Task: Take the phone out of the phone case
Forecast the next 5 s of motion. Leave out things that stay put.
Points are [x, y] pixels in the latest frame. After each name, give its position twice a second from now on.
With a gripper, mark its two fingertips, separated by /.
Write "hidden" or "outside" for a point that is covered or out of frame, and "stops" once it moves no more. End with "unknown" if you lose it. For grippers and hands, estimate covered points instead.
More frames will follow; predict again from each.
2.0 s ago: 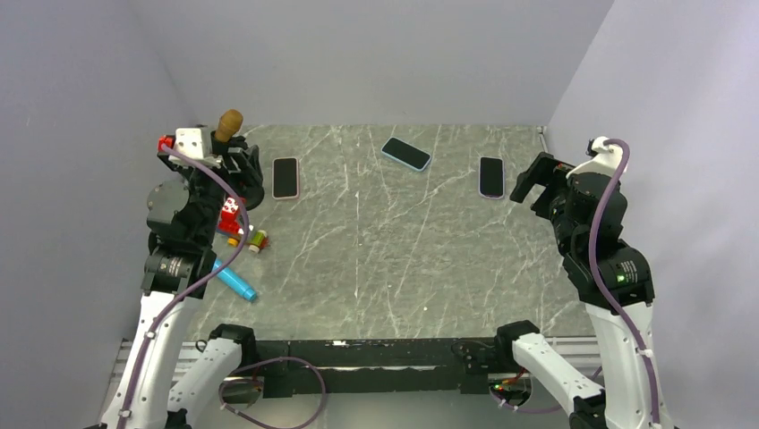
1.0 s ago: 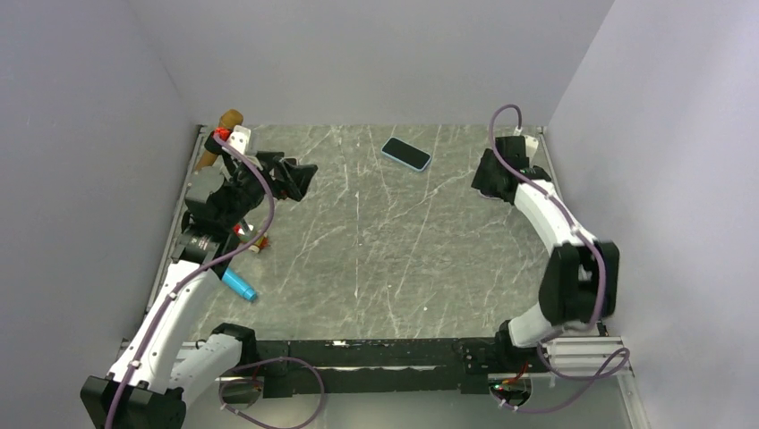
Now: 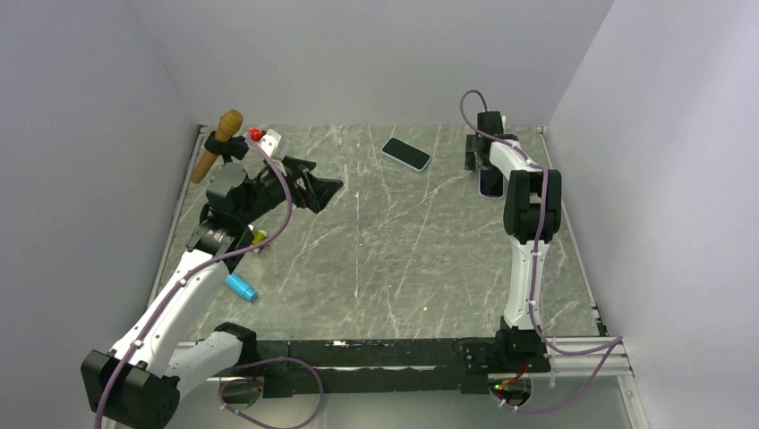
black phone with purple edge: [491, 177] [493, 177] [482, 187] [451, 212] [411, 225] [381, 232] [369, 235] [372, 229] [373, 226] [377, 230] [379, 237]
lavender phone case: [491, 177] [493, 177] [482, 187] [451, 212] [411, 225] [381, 232] [369, 235] [372, 229] [373, 226] [377, 230] [379, 237]
robot's left gripper: [315, 164]/[341, 180] [318, 166]/[343, 182] [323, 170]/[347, 183] [329, 179]/[352, 187] [332, 190]/[351, 190] [345, 200]/[365, 200] [358, 208]/[370, 209] [371, 216]/[372, 217] [372, 212]/[373, 213] [377, 218]/[377, 220] [379, 224]/[379, 226]
robot's right gripper: [476, 170]/[505, 172] [478, 170]/[505, 176] [475, 173]/[496, 177] [439, 199]/[459, 200] [398, 216]/[419, 212] [366, 224]/[387, 215] [355, 228]/[377, 217] [356, 223]/[379, 212] [384, 236]/[416, 224] [395, 266]/[408, 249] [389, 269]/[391, 262]

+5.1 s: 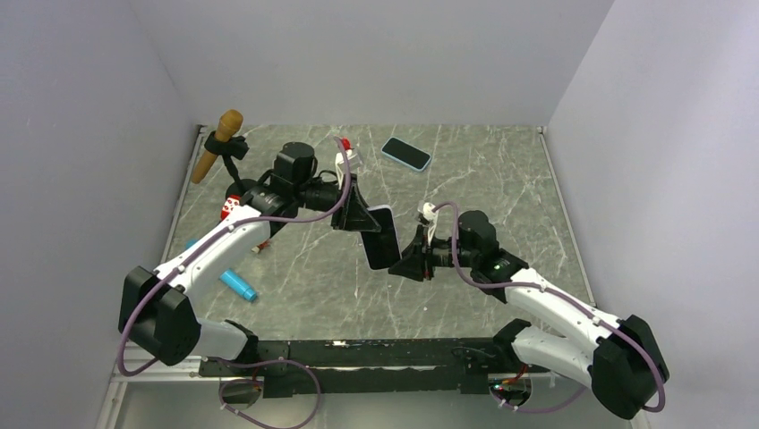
black phone with purple edge: [379, 238] [379, 244] [370, 242] [362, 245] [365, 235] [360, 223] [361, 211] [363, 215] [362, 218] [350, 218] [351, 220]
lavender phone case: [379, 238] [379, 244] [370, 242] [362, 245] [365, 235] [360, 223] [361, 211] [363, 215] [362, 218] [350, 218] [351, 220]
robot's left gripper: [381, 225]/[381, 227] [382, 232]/[382, 233] [376, 230]/[375, 232] [373, 230]/[372, 232] [379, 214]/[379, 215] [359, 198]/[359, 198] [354, 187]/[354, 187] [355, 190]/[354, 191] [354, 193]/[354, 193] [343, 193]/[342, 193] [345, 194]/[343, 193]
robot's right gripper: [389, 269]/[390, 264] [390, 280]/[389, 277] [385, 281]/[383, 278] [370, 285]/[369, 281] [384, 244]/[386, 241] [389, 241]/[416, 234] [368, 260]/[372, 252] [365, 256]/[364, 249] [358, 255]/[358, 254] [348, 261]/[348, 257] [350, 251]/[350, 248]

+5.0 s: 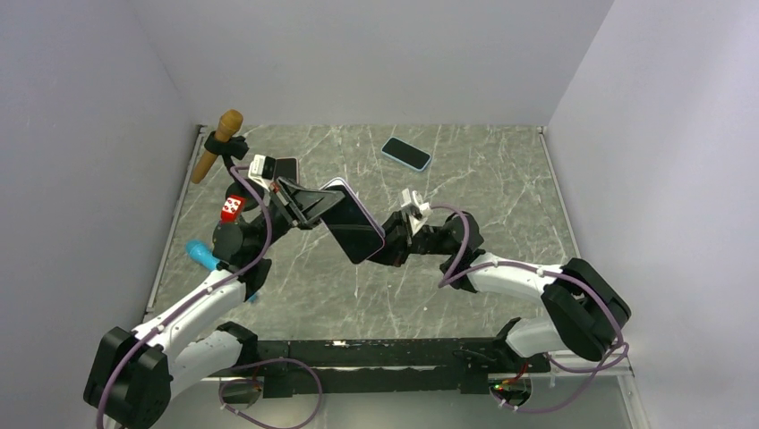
black phone with purple edge: [351, 220] [357, 228] [355, 231] [357, 237] [361, 241] [364, 240] [368, 239] [368, 239] [369, 237] [372, 236] [389, 239]
lavender phone case: [351, 220] [357, 228] [355, 231] [357, 237] [361, 241] [364, 240] [368, 239] [368, 239] [368, 237] [364, 234] [336, 233]
robot's left gripper: [346, 194]/[344, 194] [350, 199]/[351, 199] [354, 207]/[355, 207] [357, 211]/[358, 210] [363, 221]/[365, 221] [345, 235]/[349, 249] [351, 253]/[354, 267] [356, 260]/[360, 271] [361, 258]/[365, 266] [363, 256]/[363, 257] [328, 252]/[329, 252]
robot's right gripper: [351, 251]/[350, 248] [378, 256]/[393, 249] [383, 260]/[384, 258] [374, 260]/[374, 258] [365, 259]/[365, 259] [372, 259]/[372, 259] [375, 258]/[375, 258] [375, 258]/[374, 258] [374, 258]/[374, 258] [375, 256]/[375, 256] [392, 258]/[392, 257]

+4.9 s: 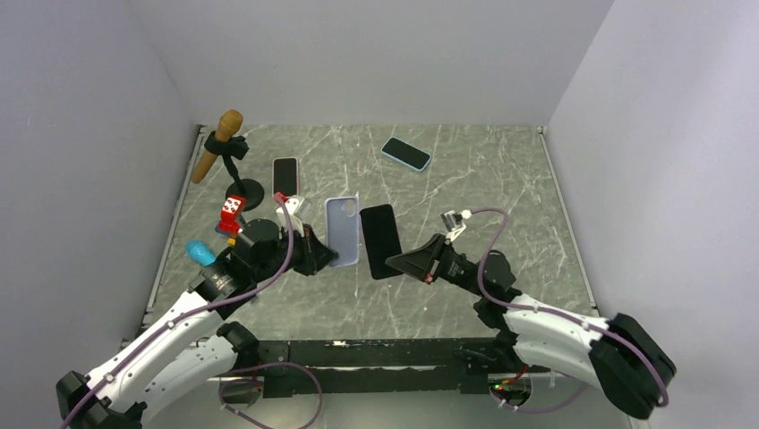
black phone with purple edge: [382, 241] [418, 231] [439, 240] [439, 242] [443, 250] [482, 234] [522, 197] [518, 185] stops
lavender phone case: [343, 231] [310, 242] [300, 248] [304, 256] stops
robot's left gripper: [335, 252]/[336, 252] [305, 262]/[306, 262] [301, 264]/[302, 264] [298, 273]/[315, 252] [290, 271]/[310, 253] [312, 206]/[341, 202] [297, 168]/[332, 174] [297, 170]/[332, 176] [289, 166]/[323, 170] [305, 166]/[335, 174] [317, 166]/[342, 174]
robot's right gripper: [386, 259]/[386, 259] [419, 249]/[420, 249] [438, 257]/[440, 257] [438, 258]/[439, 258] [430, 264]/[431, 265] [476, 242]/[476, 244] [507, 193]/[507, 194] [505, 180]/[505, 181] [479, 195]/[480, 225] [416, 194]/[443, 198] [422, 144]/[446, 147]

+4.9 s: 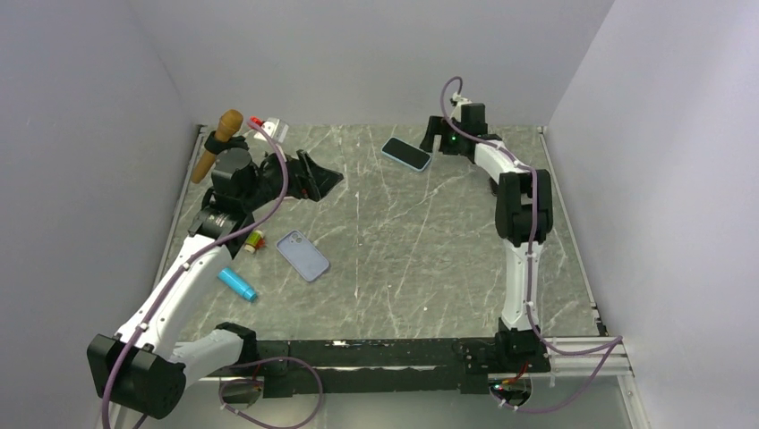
phone in light blue case: [406, 153] [406, 153] [402, 156] [401, 163] [411, 200] [414, 214] [416, 229] [414, 235] [394, 236] [375, 233] [368, 230]
robot's left gripper: [317, 167]/[342, 174] [318, 166]/[342, 174] [319, 166]/[343, 175] [322, 166]/[344, 175] [331, 175]/[350, 179] [342, 186]/[362, 192] [330, 182]/[357, 186] [357, 201]/[378, 204] [373, 216]/[389, 219] [384, 221]/[386, 222] [378, 218]/[380, 219]
robot's right gripper: [420, 148]/[445, 150] [405, 141]/[426, 146] [389, 162]/[413, 153] [391, 169]/[408, 162] [404, 213]/[425, 211] [399, 215]/[428, 212] [401, 220]/[424, 219] [407, 232]/[428, 232] [382, 232]/[403, 228] [362, 228]/[386, 223] [386, 243]/[417, 235]

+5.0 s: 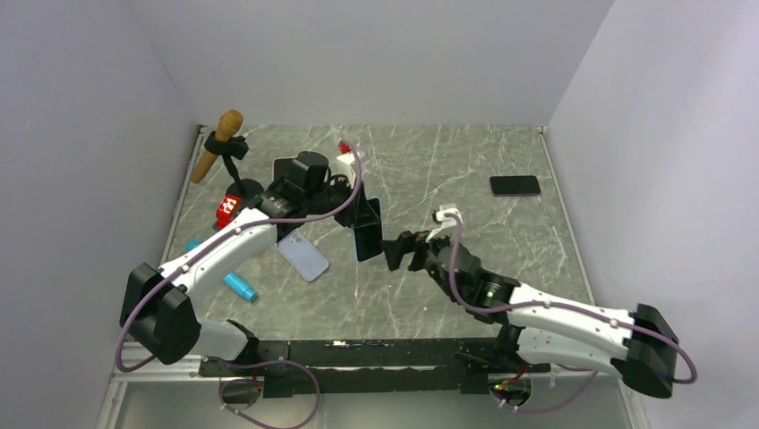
phone in light blue case: [368, 230] [381, 239] [383, 237] [385, 236] [385, 237] [381, 229] [381, 220] [385, 220] [381, 233] [379, 222] [378, 217]
robot's left gripper: [377, 218]/[379, 219] [395, 230]/[395, 231] [398, 229]/[398, 229] [398, 227]/[398, 227] [399, 227]/[399, 228] [400, 223]/[399, 224] [401, 214]/[401, 215] [405, 198]/[404, 199] [396, 217]/[396, 217] [384, 200]/[384, 200] [382, 194]/[381, 194]
robot's right gripper: [382, 240]/[414, 232] [400, 266]/[412, 256] [391, 284]/[394, 276] [391, 282]/[392, 274] [390, 278]/[390, 272] [384, 272]/[383, 269] [382, 253]/[382, 250] [396, 238]/[397, 236] [402, 263]/[412, 254] [383, 267]/[385, 254] [378, 265]/[379, 249]

